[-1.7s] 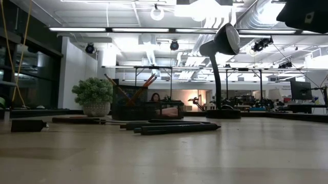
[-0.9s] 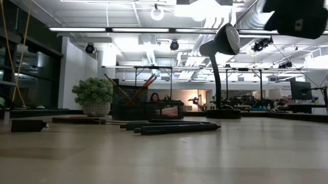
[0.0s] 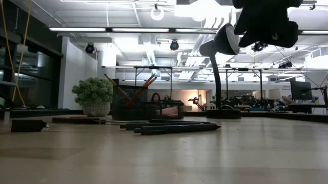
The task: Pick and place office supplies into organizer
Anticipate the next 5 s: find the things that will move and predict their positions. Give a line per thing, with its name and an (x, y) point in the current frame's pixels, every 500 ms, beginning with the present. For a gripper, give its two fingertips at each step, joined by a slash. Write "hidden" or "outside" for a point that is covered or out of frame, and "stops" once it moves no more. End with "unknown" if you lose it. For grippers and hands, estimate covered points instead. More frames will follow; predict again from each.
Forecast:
robot's right gripper: (236, 36)/(240, 46) (238, 53)/(238, 60) (253, 68)/(248, 70) (268, 58)/(263, 64) (289, 81)/(279, 84) outside outside outside outside outside outside

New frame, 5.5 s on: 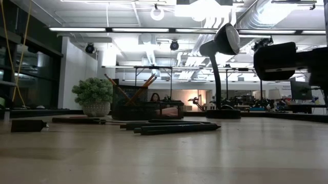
black binder clip: hidden (315, 120) (243, 100) (165, 74) (147, 83) (140, 96) (140, 101) hidden hidden hidden hidden
robot's left gripper: outside outside outside (92, 5)/(88, 3) (81, 15)/(77, 13) (72, 11)/(67, 9) (73, 11)/(68, 9) (71, 14)/(66, 11) (62, 41)/(57, 40) (47, 75)/(42, 76) (61, 78)/(56, 79)
robot's right gripper: outside outside (230, 99)/(230, 99) (159, 71)/(159, 71) (141, 79)/(141, 79) (133, 92)/(133, 92) (135, 97)/(135, 96) (136, 84)/(134, 81) (164, 65)/(162, 65) (212, 19)/(212, 19) outside

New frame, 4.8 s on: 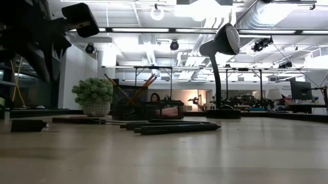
black binder clip: (29, 126) (29, 126) (29, 126) (29, 126) (29, 126) (29, 126) (29, 126) (29, 126) (32, 125) (83, 102) (128, 83)
robot's left gripper: (56, 81)/(51, 83) (61, 78)/(56, 79) (48, 104)/(43, 105) (46, 120)/(41, 121) (59, 120)/(54, 121) (53, 120)/(48, 120) (51, 119)/(46, 120) (48, 129)/(43, 130) (50, 129)/(49, 129) (101, 97)/(101, 97) (132, 84)/(132, 84)

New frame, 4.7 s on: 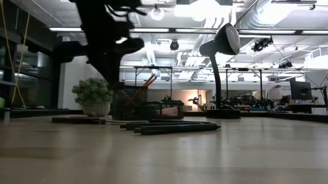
black binder clip: (116, 86) (136, 80) (140, 87) (133, 97) (133, 100) (138, 100) (141, 103) hidden hidden hidden hidden
robot's left gripper: (118, 87)/(118, 87) (141, 81)/(141, 81) (141, 84)/(141, 84) (132, 98)/(132, 98) (133, 97)/(133, 97) (140, 95)/(140, 96) (143, 95)/(145, 96) (138, 86)/(135, 87) (111, 86)/(105, 86) (81, 100)/(73, 101) (81, 109)/(74, 110)

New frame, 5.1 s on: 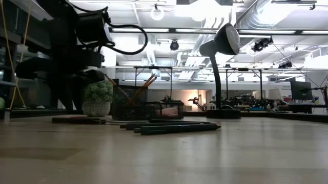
dark-handled scissors: (88, 121) (88, 121) (88, 121) (88, 121) (88, 121) (88, 121) (86, 121) (90, 105) (95, 88) (100, 74) (106, 61)
robot's left gripper: (80, 110)/(73, 110) (78, 110)/(71, 111) (76, 112)/(68, 112) (77, 114)/(69, 115) (78, 114)/(71, 115) (80, 117)/(72, 118) (77, 121)/(68, 122) (74, 122)/(68, 122) (74, 108)/(70, 107) (103, 57)/(100, 58) (97, 51)/(95, 52)

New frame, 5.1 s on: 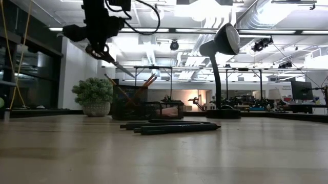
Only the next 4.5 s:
dark-handled scissors: (108, 59) (111, 60) (115, 62) (117, 63) (117, 64) (118, 66) (117, 68) (113, 74) (98, 100) (89, 117)
robot's left gripper: (99, 51)/(96, 51) (105, 57)/(103, 57) (109, 53)/(106, 54) (108, 51)/(105, 52) (110, 51)/(107, 52) (111, 53)/(109, 54) (112, 58)/(110, 58) (110, 61)/(105, 62) (113, 58)/(101, 60) (103, 59)/(92, 61)

